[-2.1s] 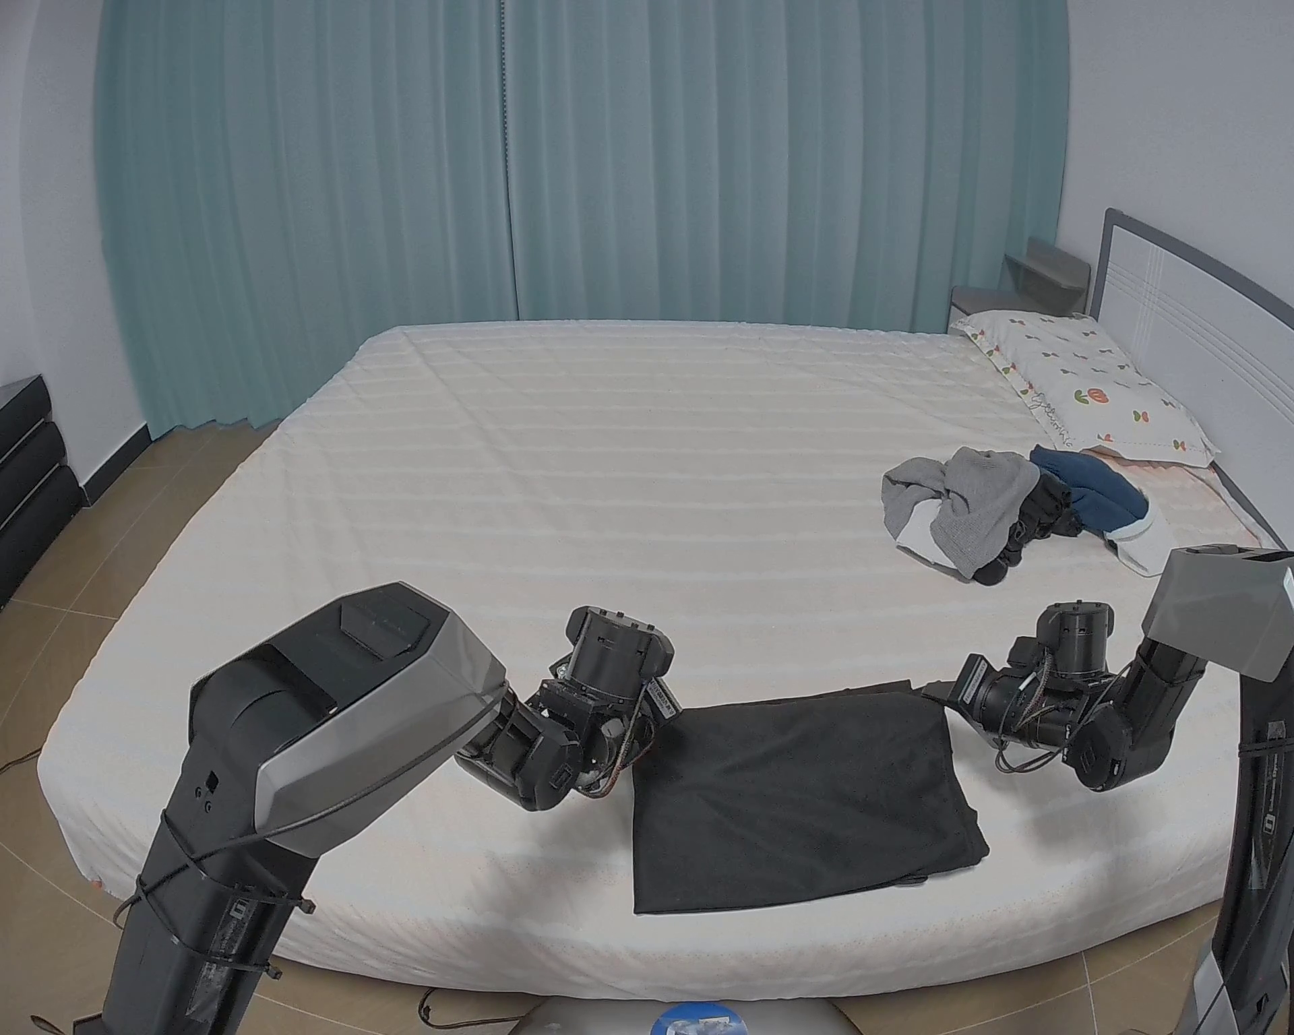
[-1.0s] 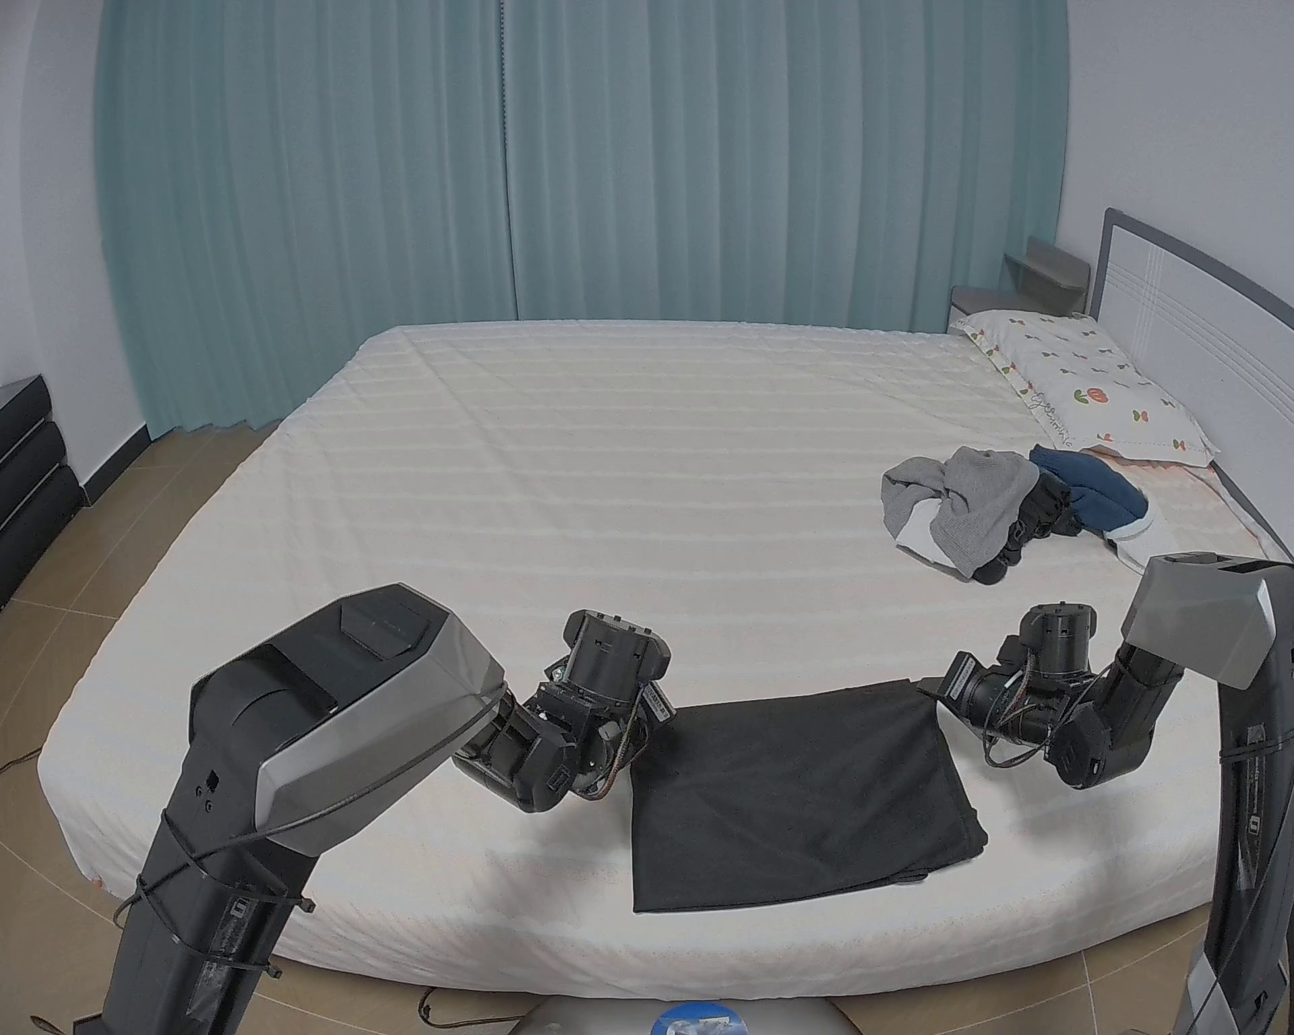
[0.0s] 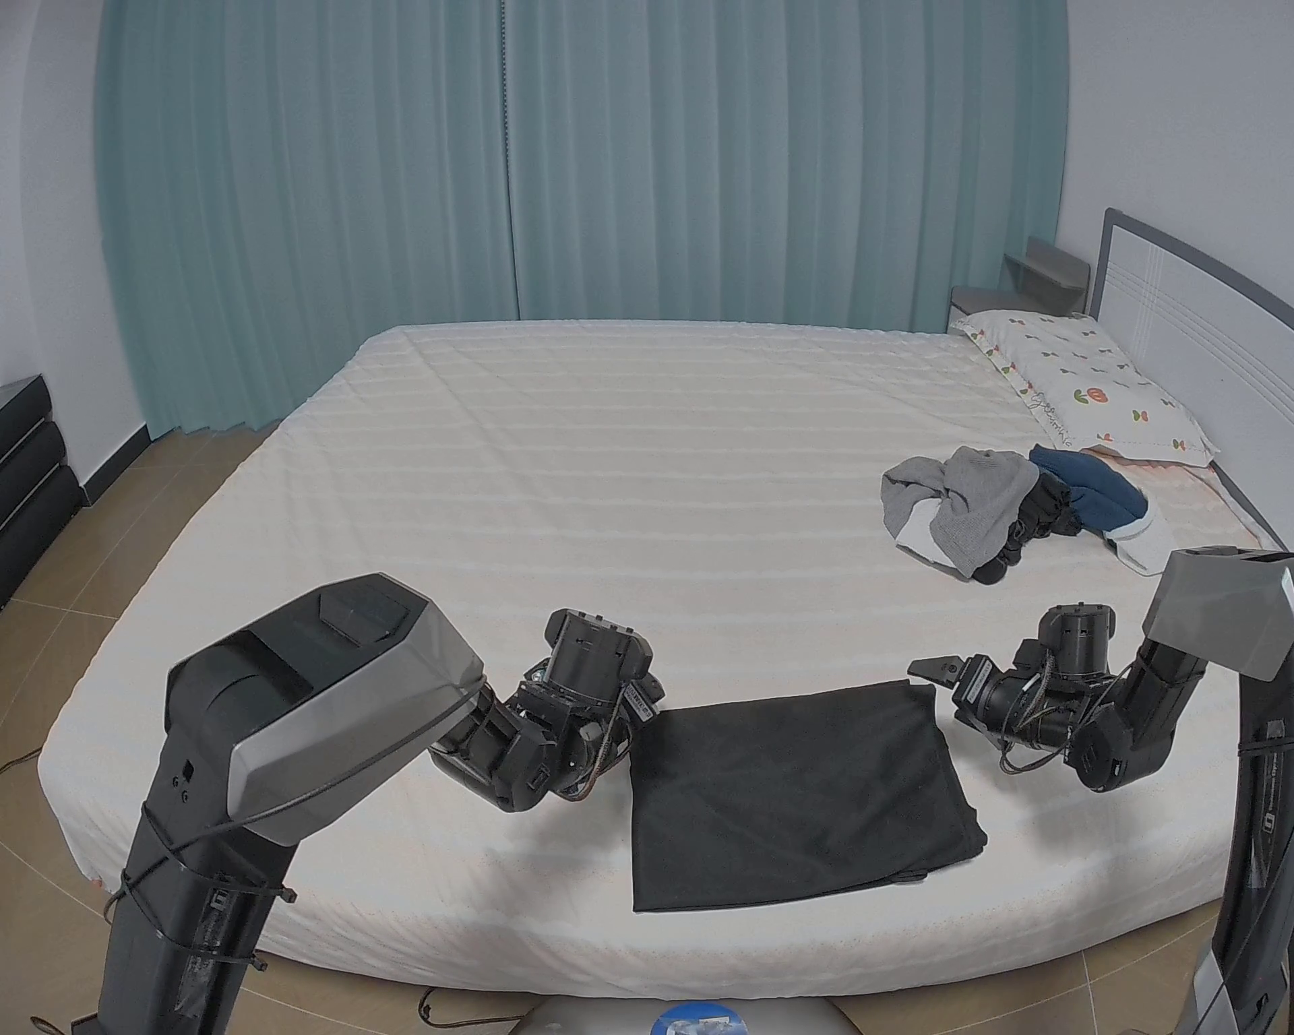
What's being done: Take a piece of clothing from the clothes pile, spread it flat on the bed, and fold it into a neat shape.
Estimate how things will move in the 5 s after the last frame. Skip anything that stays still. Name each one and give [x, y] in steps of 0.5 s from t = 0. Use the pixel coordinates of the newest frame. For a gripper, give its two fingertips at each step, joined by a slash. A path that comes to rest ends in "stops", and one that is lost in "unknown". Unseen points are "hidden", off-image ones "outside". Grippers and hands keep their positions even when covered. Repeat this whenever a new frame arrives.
folded black garment: [797, 796] [793, 768] [793, 739] [797, 716] stops
robot's left gripper: [576, 740]/[650, 689] [568, 753]/[644, 701] [569, 753]/[645, 701] [570, 737]/[644, 680] [566, 734]/[641, 676] [560, 723]/[636, 663] [595, 729]/[671, 670] [617, 736]/[698, 683] [615, 702]/[696, 646] [630, 718]/[709, 668] [659, 697]/[666, 693]
robot's right gripper: [914, 662]/[959, 707] [912, 711]/[963, 748] [913, 721]/[965, 754] [919, 716]/[974, 747] [943, 716]/[974, 733] [974, 737]/[978, 739] [950, 697]/[1005, 728] [961, 663]/[1012, 703] stops

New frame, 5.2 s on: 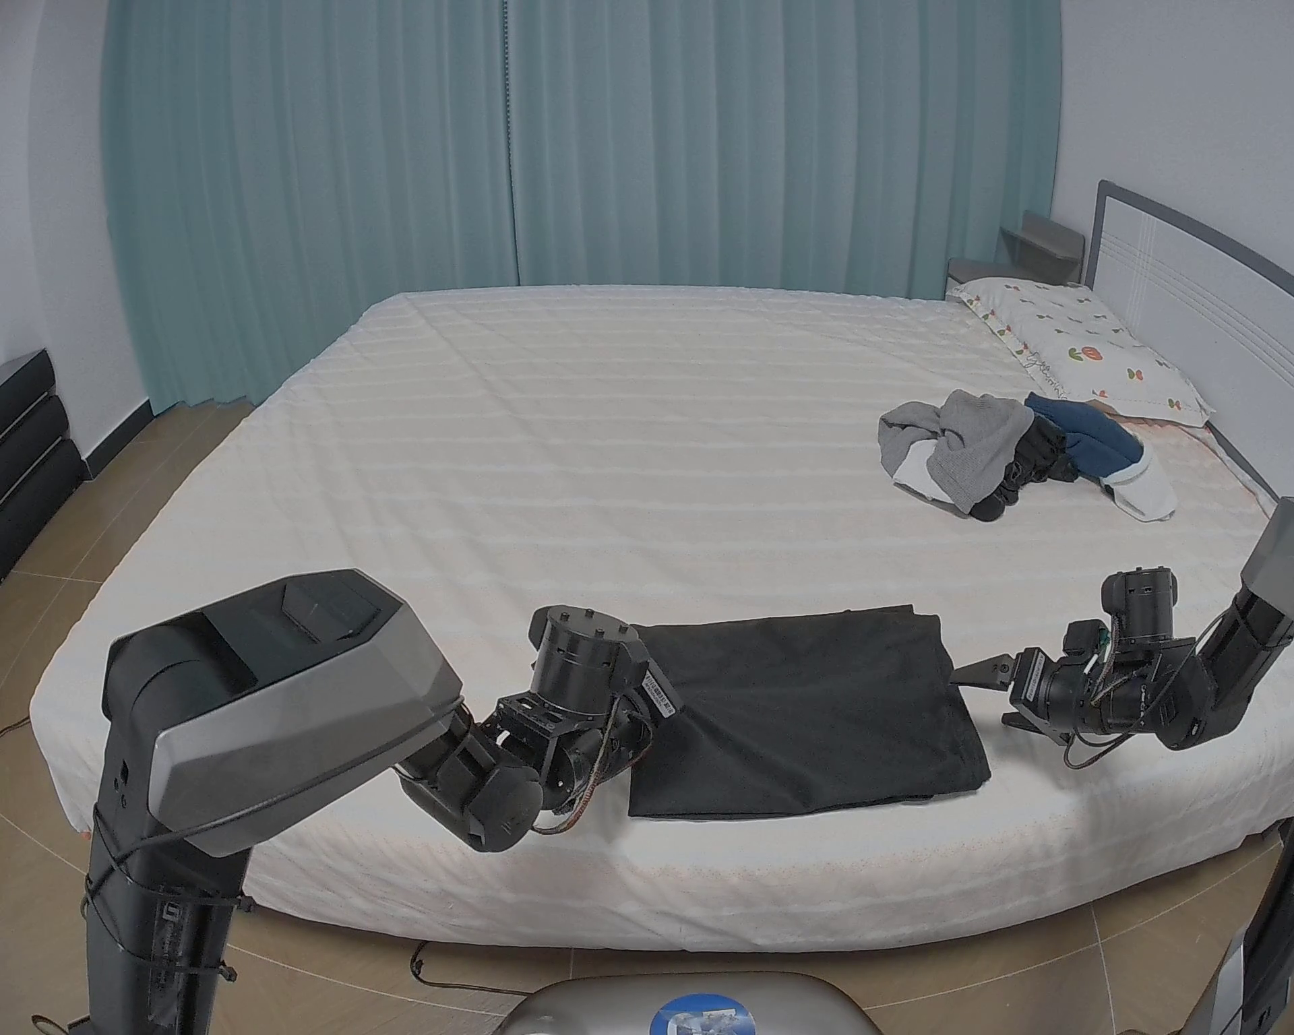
folded black garment: [801, 712] [756, 709] [680, 705] [570, 697] [471, 691] [438, 690] stops
robot's left gripper: [644, 693]/[650, 689] [589, 670]/[595, 665] [526, 661]/[532, 656] [404, 663]/[409, 658] [316, 651]/[320, 645] [290, 651]/[293, 645] [293, 662]/[307, 639] [228, 645]/[270, 571] [152, 567]/[199, 485] [76, 628]/[122, 567] [61, 741]/[110, 729]
robot's right gripper: [956, 669]/[1006, 709] [958, 668]/[1007, 709] [957, 669]/[1005, 710] [956, 670]/[1004, 711] [956, 670]/[1005, 711] [962, 663]/[1010, 705] [962, 658]/[1011, 700] [988, 623]/[1035, 667] [1120, 566]/[1158, 611] [1185, 757]/[1229, 734] [1169, 930]/[1228, 857]

